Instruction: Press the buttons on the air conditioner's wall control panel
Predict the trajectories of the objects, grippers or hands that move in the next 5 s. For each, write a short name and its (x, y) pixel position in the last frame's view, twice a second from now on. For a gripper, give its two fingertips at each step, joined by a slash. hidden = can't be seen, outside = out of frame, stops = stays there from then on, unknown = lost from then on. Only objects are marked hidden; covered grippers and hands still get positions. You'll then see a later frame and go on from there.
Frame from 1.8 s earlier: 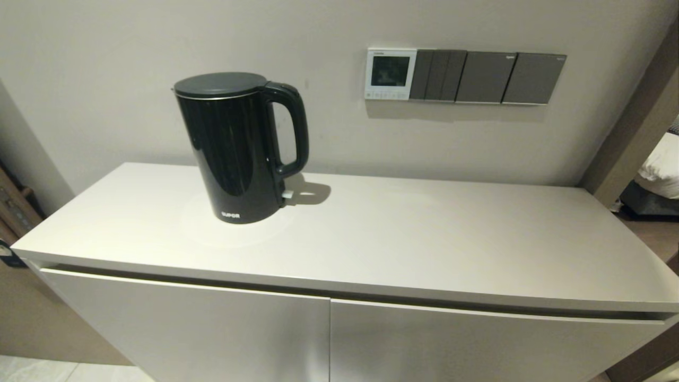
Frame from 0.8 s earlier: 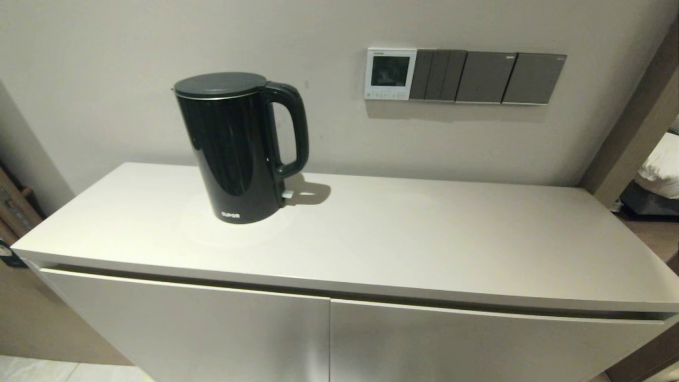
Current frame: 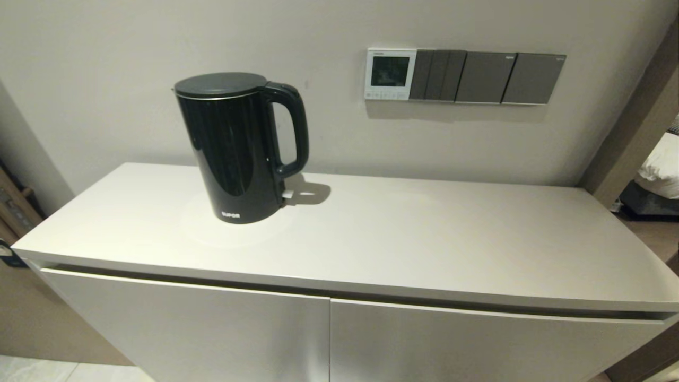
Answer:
robot's right gripper: outside outside (623, 49)/(625, 50) (498, 65)/(500, 65) (446, 61)/(448, 61) (414, 75)/(416, 75) (404, 87)/(406, 87) (405, 92)/(407, 92) (403, 90)/(405, 90) stops

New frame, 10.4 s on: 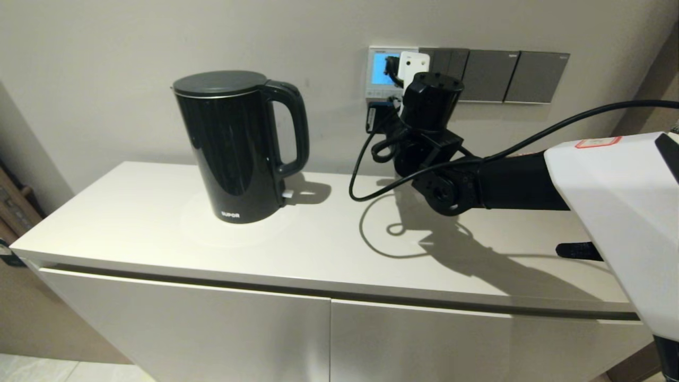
robot's right gripper: (394, 96)/(395, 96) (394, 94)/(396, 94) (391, 93)/(393, 93) (391, 94)/(393, 94) (391, 95)/(393, 95) (387, 96)/(388, 96) (388, 93)/(390, 93) (391, 93)/(392, 93) (391, 93)/(393, 93) (393, 91)/(395, 91) (428, 81)/(430, 81)

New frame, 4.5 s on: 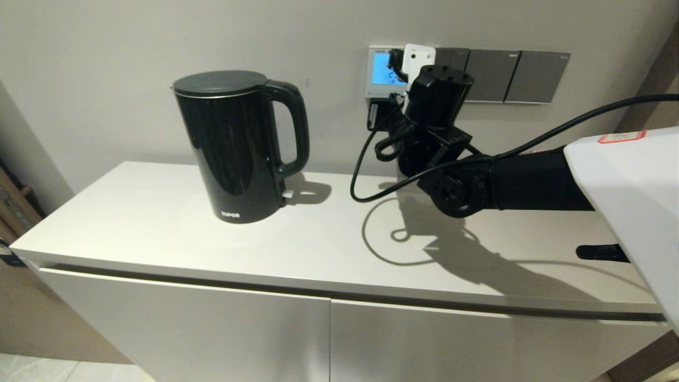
robot's right gripper: (393, 91)/(394, 91) (424, 82)/(426, 82) (531, 68)/(534, 68) outside outside outside outside outside stops

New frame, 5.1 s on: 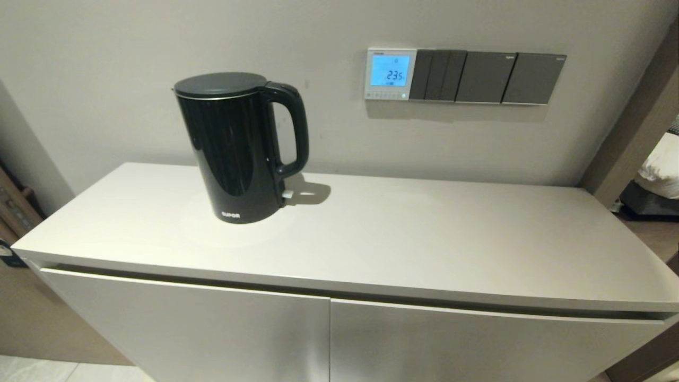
robot's right gripper: outside outside outside outside outside outside outside outside outside outside (582, 63)/(585, 64)

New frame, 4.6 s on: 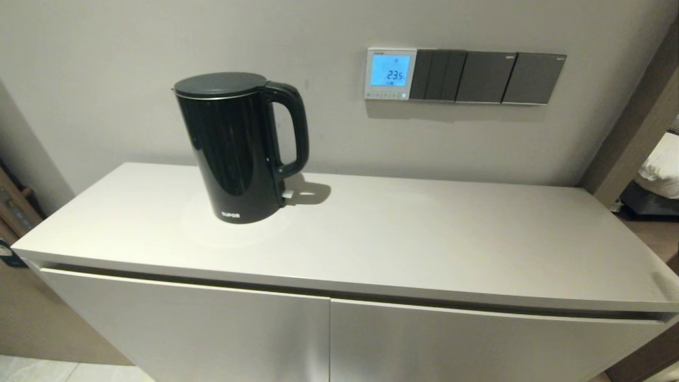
robot's right gripper: outside (555, 53)/(557, 54) (458, 67)/(460, 67) (409, 89)/(410, 90) (401, 92)/(403, 92) (400, 92)/(402, 92) (403, 92)/(405, 92) (403, 90)/(405, 91) (403, 92)/(405, 92) (406, 83)/(407, 83) (415, 60)/(418, 60)

